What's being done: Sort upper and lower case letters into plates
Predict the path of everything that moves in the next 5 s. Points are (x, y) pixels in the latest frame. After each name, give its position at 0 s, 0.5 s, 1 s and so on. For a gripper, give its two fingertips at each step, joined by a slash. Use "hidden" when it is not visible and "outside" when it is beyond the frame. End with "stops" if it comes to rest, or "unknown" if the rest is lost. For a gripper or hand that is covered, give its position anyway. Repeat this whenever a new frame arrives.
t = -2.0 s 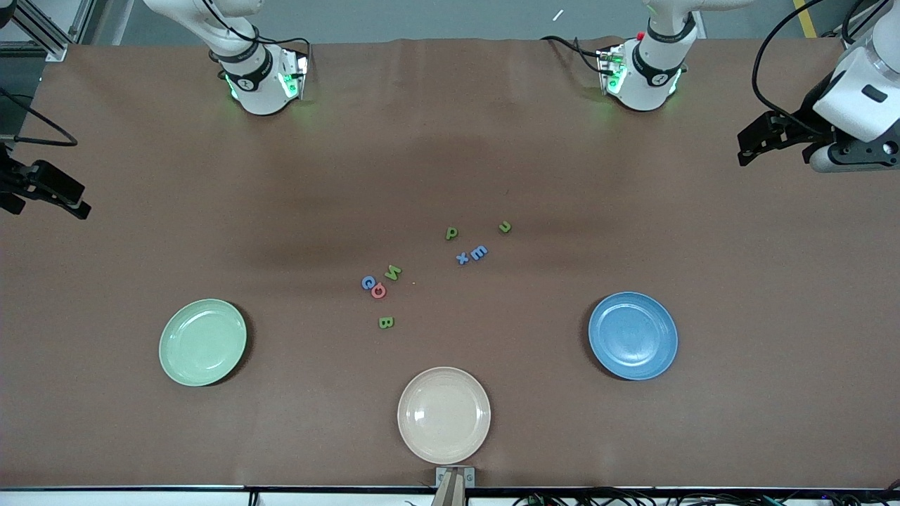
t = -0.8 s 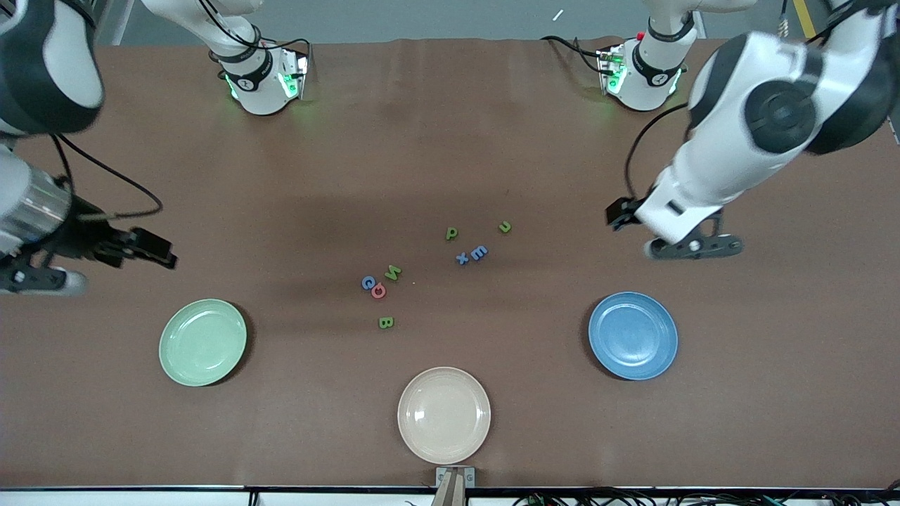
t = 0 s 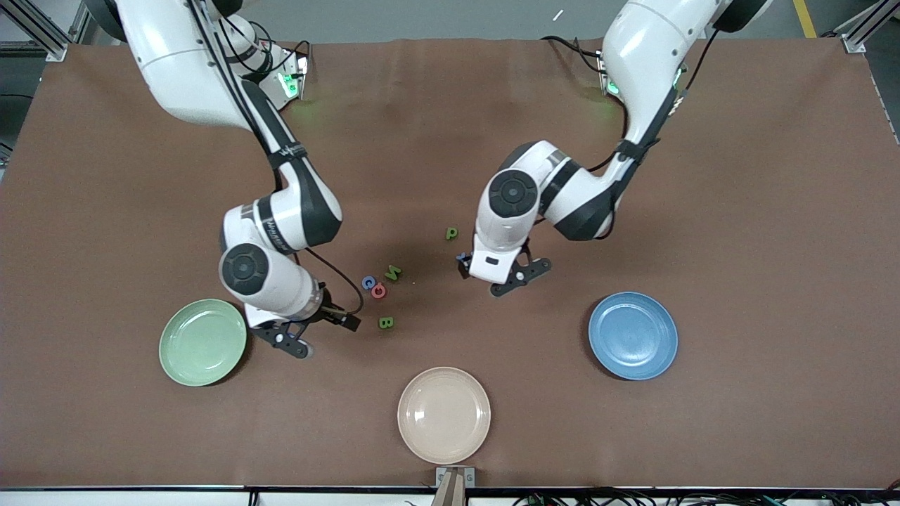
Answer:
green letter N: (392, 273) (392, 273) (392, 273) hidden hidden hidden hidden hidden hidden (208, 339) (208, 339)
blue letter x: (463, 259) hidden hidden hidden hidden hidden hidden hidden hidden (636, 329) (636, 329)
robot's left gripper: (474, 274)/(507, 257) (448, 269)/(472, 252) (449, 266)/(468, 248) (451, 265)/(469, 248) (453, 264)/(467, 251) (461, 273)/(468, 266) (542, 305)/(549, 296) (621, 323)/(628, 315) (632, 333)/(648, 320) (558, 317)/(589, 296) (482, 273)/(513, 257)
robot's right gripper: (318, 307)/(352, 324) (364, 280)/(395, 296) (368, 272)/(400, 287) (379, 265)/(407, 278) (391, 269)/(405, 276) (389, 273)/(401, 278) (315, 313)/(327, 318) (203, 332)/(217, 333) (193, 334)/(223, 335) (265, 321)/(296, 331) (327, 323)/(357, 336)

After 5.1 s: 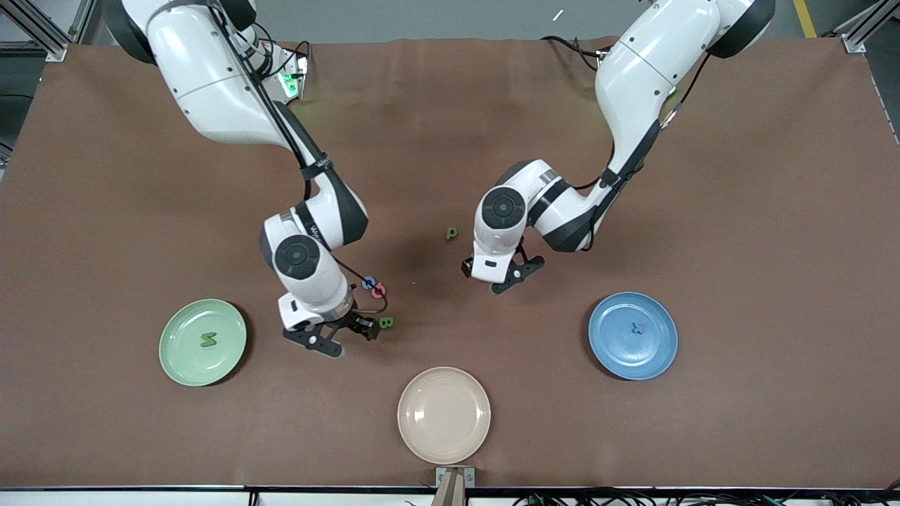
green letter B: (385, 322) (385, 322) hidden hidden hidden hidden hidden hidden (221, 333) stops
robot's left gripper: (476, 271)/(506, 253) (465, 264)/(488, 247) (466, 263)/(485, 250) (469, 262)/(481, 253) (496, 290)/(507, 280) (573, 333)/(584, 321) (623, 344)/(635, 333) (627, 341)/(639, 330) (627, 338)/(639, 328) (589, 329)/(617, 304) (526, 281)/(547, 260)
robot's right gripper: (339, 325)/(369, 338) (373, 327)/(405, 331) (374, 322)/(404, 325) (383, 325)/(398, 326) (335, 337)/(349, 337) (221, 344)/(236, 340) (199, 338)/(222, 333) (223, 333)/(258, 329) (314, 315)/(347, 313) (346, 297)/(378, 291) (354, 288)/(385, 280)

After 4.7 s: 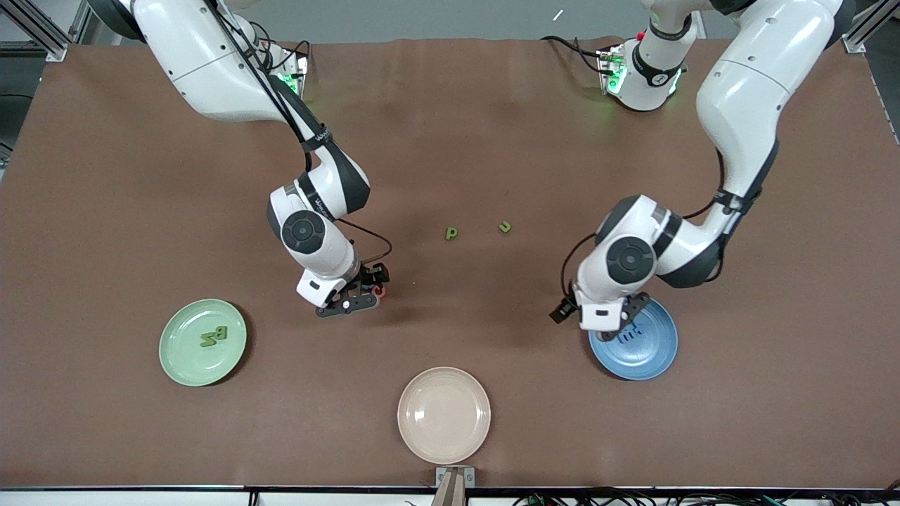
green letter u: (505, 226) (505, 226) hidden hidden hidden hidden hidden hidden hidden (630, 311) (630, 311)
robot's left gripper: (557, 311)/(583, 285) (512, 267)/(531, 246) (498, 247)/(513, 230) (500, 240)/(514, 223) (497, 236)/(507, 224) (505, 242)/(511, 235) (552, 291)/(559, 283) (629, 314)/(637, 307) (629, 312)/(638, 305) (599, 312)/(627, 291) (557, 288)/(589, 268)
robot's right gripper: (351, 292)/(383, 285) (359, 286)/(390, 278) (364, 285)/(391, 278) (362, 288)/(384, 281) (365, 285)/(378, 282) (297, 314)/(311, 312) (195, 335)/(210, 331) (179, 342)/(210, 333) (236, 339)/(270, 336) (318, 318)/(351, 322) (356, 308)/(388, 312)

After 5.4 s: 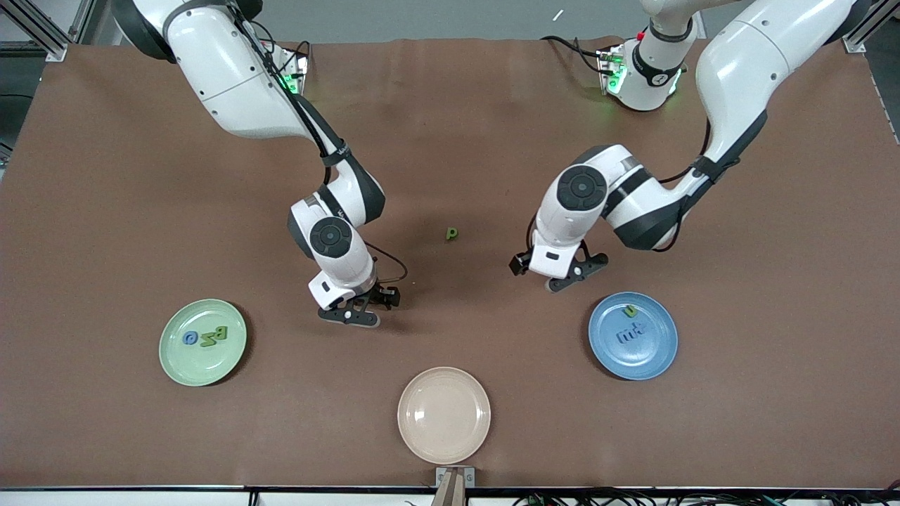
robot's left gripper: (522, 271)/(556, 253) (489, 255)/(520, 242) (468, 250)/(496, 238) (451, 242)/(475, 230) (446, 241)/(469, 229) (443, 235)/(463, 226) (444, 236)/(462, 228) (446, 237)/(459, 232) (450, 237)/(453, 236) (464, 257)/(467, 255) (526, 300)/(529, 298)
robot's right gripper: (361, 302)/(392, 307) (365, 299)/(390, 302) (371, 298)/(384, 300) (345, 307)/(358, 309) (229, 338)/(244, 336) (193, 339)/(221, 335) (142, 336)/(188, 334) (72, 283)/(127, 287) (44, 232)/(101, 236) (45, 209)/(101, 214) (42, 207)/(97, 213)

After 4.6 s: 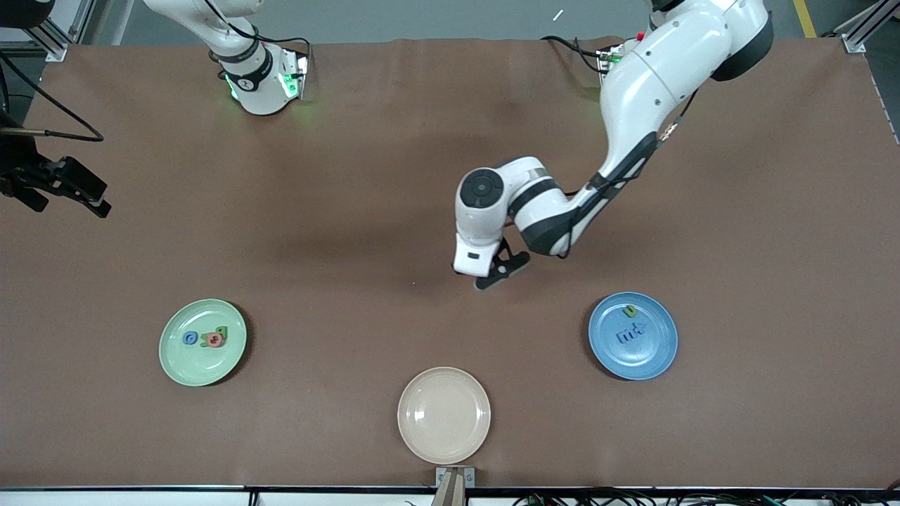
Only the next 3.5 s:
robot's left gripper: (477, 270)/(480, 268) (554, 310)/(557, 307) (628, 327)/(631, 325) (632, 332)/(654, 320) (634, 332)/(674, 316) (681, 309)/(726, 288) (717, 250)/(772, 232) (737, 197)/(792, 185)

